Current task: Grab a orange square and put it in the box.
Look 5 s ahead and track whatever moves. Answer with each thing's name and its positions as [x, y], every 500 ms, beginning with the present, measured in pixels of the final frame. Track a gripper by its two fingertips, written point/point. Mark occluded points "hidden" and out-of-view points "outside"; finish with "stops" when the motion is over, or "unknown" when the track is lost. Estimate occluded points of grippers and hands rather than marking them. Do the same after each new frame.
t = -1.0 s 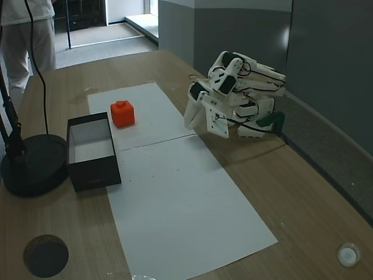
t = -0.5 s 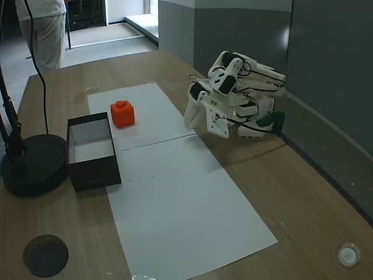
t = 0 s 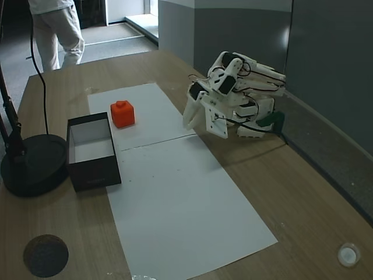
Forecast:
orange cube: [122, 114] [122, 114] [122, 114] [122, 114] [114, 103] [104, 104] [93, 114] [99, 150] stops
white robot gripper: [184, 127]/[188, 129] [149, 66]/[167, 90] [119, 94]/[139, 96] [108, 110]/[130, 114] [103, 100]/[123, 104] [94, 102]/[114, 105] [82, 111]/[104, 114] [76, 128]/[105, 137] [129, 66]/[136, 69] [196, 44]/[199, 48] [186, 67]/[188, 71]

